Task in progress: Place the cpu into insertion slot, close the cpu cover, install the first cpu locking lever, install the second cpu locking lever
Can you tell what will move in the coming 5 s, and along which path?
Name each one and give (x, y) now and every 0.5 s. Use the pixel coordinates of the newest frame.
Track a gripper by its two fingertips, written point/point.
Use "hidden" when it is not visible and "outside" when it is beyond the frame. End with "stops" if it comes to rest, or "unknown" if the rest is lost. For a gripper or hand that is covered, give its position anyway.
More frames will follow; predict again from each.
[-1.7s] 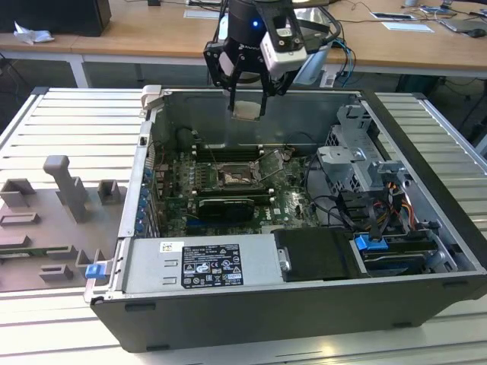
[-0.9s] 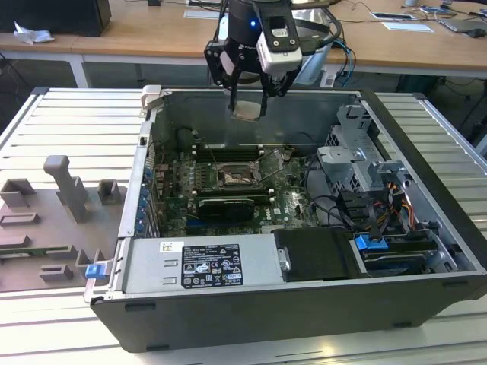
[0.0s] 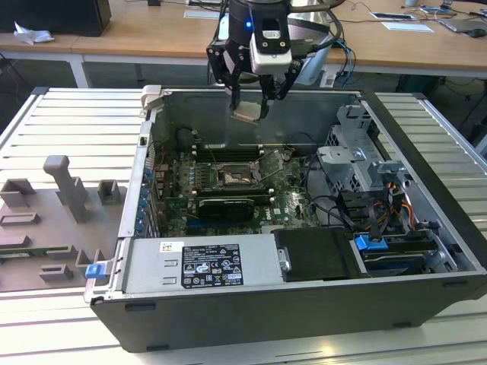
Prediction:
silver CPU chip: (248, 112) (249, 113) (249, 113) (250, 114) (250, 115) (250, 117) (250, 119) (250, 121) (250, 124) stops
gripper: (262, 119)/(238, 112) (263, 120)/(239, 112) (263, 121)/(240, 112) (263, 122)/(242, 112) (263, 124)/(242, 113) (262, 127)/(243, 116) (262, 130)/(243, 118) (262, 132)/(243, 120) (261, 133)/(243, 121) (261, 135)/(243, 123) (261, 137)/(244, 125)

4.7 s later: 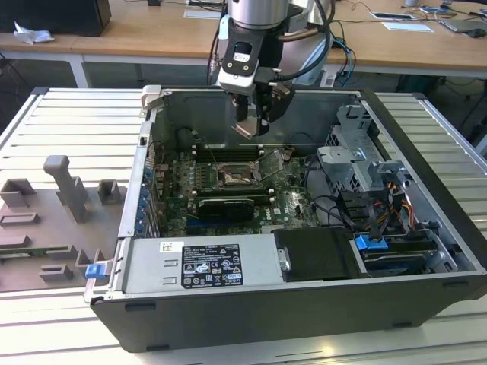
silver CPU chip: (250, 126) (250, 128) (250, 131) (250, 134) (250, 137) (250, 141) (249, 144) (249, 147) (248, 150) stops
gripper: (261, 136)/(243, 124) (261, 138)/(244, 126) (261, 140)/(244, 127) (260, 143)/(244, 130) (259, 148)/(245, 134) (258, 152)/(246, 138) (257, 156)/(246, 141) (256, 159)/(247, 144) (256, 160)/(248, 145) (254, 164)/(249, 148) (253, 165)/(248, 149)

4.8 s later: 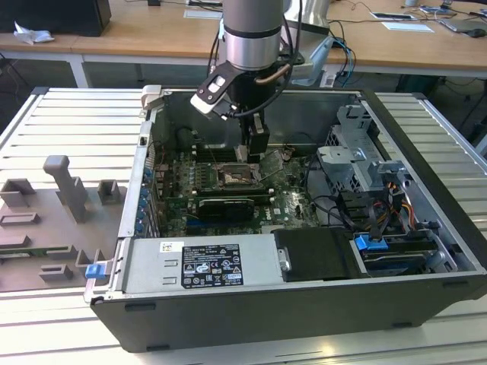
silver CPU chip: (247, 152) (246, 153) (244, 154) (243, 154) (241, 155) (240, 157) (238, 160) (236, 163) (235, 167) (235, 170) (236, 172)
gripper: (253, 165)/(248, 149) (253, 165)/(248, 149) (252, 166)/(247, 150) (249, 166)/(245, 151) (248, 166)/(244, 151) (245, 167)/(241, 152) (243, 171)/(240, 156) (240, 175)/(237, 160) (238, 178)/(236, 163) (238, 181)/(236, 166) (239, 183)/(237, 168)

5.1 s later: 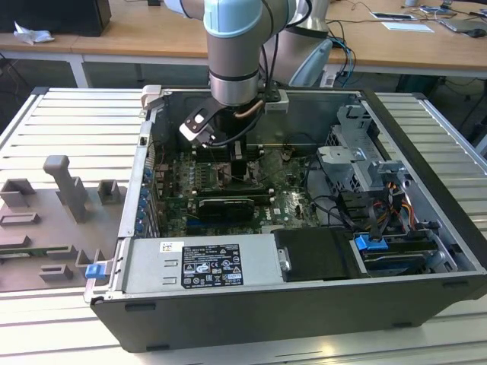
gripper: (239, 183)/(237, 168) (238, 185)/(237, 170) (238, 185)/(237, 169) (239, 185)/(236, 167) (239, 181)/(237, 168) (238, 174)/(238, 174) (238, 174)/(238, 173) (238, 174)/(238, 173) (244, 173)/(244, 173) (245, 169)/(245, 169) (246, 161)/(246, 160)

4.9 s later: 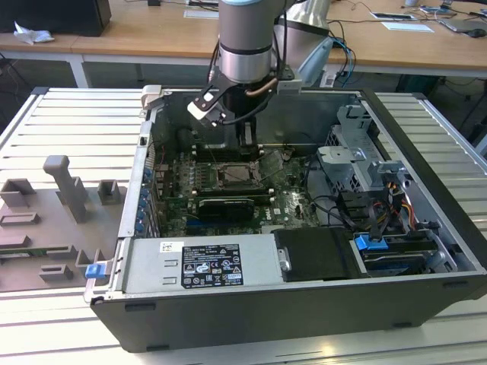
gripper: (245, 163)/(245, 163) (249, 158)/(249, 157) (264, 157)/(263, 157) (273, 157)/(273, 157) (278, 157)/(278, 157) (282, 157)/(282, 157) (285, 157)/(284, 157) (288, 157)/(288, 157) (290, 157)/(290, 157) (291, 160)/(291, 160) (287, 160)/(287, 160)

